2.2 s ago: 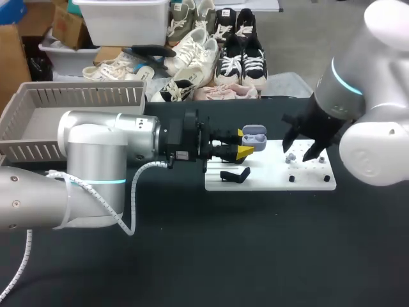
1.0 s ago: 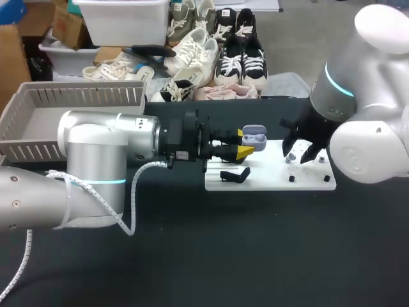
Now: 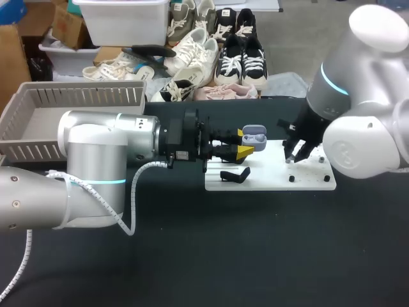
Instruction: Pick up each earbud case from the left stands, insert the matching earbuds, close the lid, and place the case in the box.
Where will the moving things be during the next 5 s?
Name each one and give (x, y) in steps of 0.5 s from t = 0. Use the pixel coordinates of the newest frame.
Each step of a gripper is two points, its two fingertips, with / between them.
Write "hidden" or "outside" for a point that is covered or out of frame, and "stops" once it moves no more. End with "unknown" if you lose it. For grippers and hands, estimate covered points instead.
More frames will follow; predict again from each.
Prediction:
lavender earbud: (291, 157) (291, 157) (293, 153) (307, 139) (302, 122) (288, 113) (273, 113) (263, 117) (251, 120) (251, 125) (251, 128)
robot's right gripper: (290, 157)/(295, 159) (291, 156)/(296, 158) (293, 153)/(299, 155) (305, 139)/(311, 141) (309, 121)/(316, 122) (281, 112)/(288, 111) (273, 112)/(280, 111) (261, 117)/(267, 116) (249, 120)/(255, 118) (247, 125)/(254, 123) (247, 128)/(253, 126)

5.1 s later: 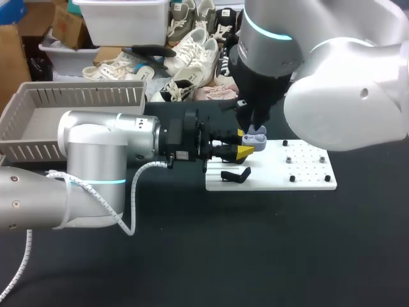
lavender earbud case: (254, 139) (254, 139) (254, 139) (254, 139) (254, 139) (254, 139) (254, 139) (254, 139) (254, 139) (254, 140) (238, 136)
lavender earbud: (251, 129) (251, 131) (251, 132) (250, 134) (250, 136) (249, 137) (249, 137) (249, 138) (249, 138) hidden hidden
robot's left gripper: (252, 139)/(252, 148) (252, 139)/(252, 148) (252, 139)/(252, 148) (252, 139)/(252, 148) (252, 139)/(252, 149) (252, 139)/(252, 149) (252, 139)/(252, 148) (252, 139)/(252, 148) (252, 139)/(252, 148) (252, 139)/(252, 149) (240, 133)/(241, 142)
robot's right gripper: (247, 129)/(253, 127) (248, 132)/(254, 130) (247, 133)/(253, 131) (247, 134)/(253, 132) (246, 136)/(253, 134) (246, 137)/(252, 135) (243, 125)/(262, 120) (259, 112)/(296, 106) (258, 123)/(292, 117) (260, 121)/(297, 116) (274, 108)/(310, 104)

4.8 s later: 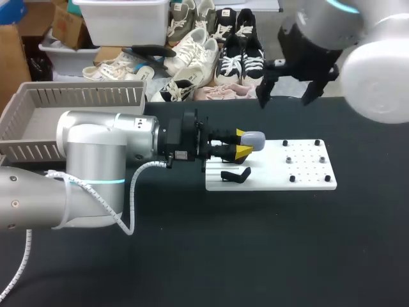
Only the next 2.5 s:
lavender earbud case: (253, 141) (216, 127) (155, 120) (112, 105) (96, 94) (108, 112)
robot's left gripper: (251, 139)/(251, 148) (212, 125)/(213, 134) (149, 119)/(152, 127) (95, 108)/(101, 115) (86, 91)/(94, 96) (91, 84)/(103, 95)
robot's right gripper: (264, 105)/(303, 102) (283, 109)/(317, 107) stops

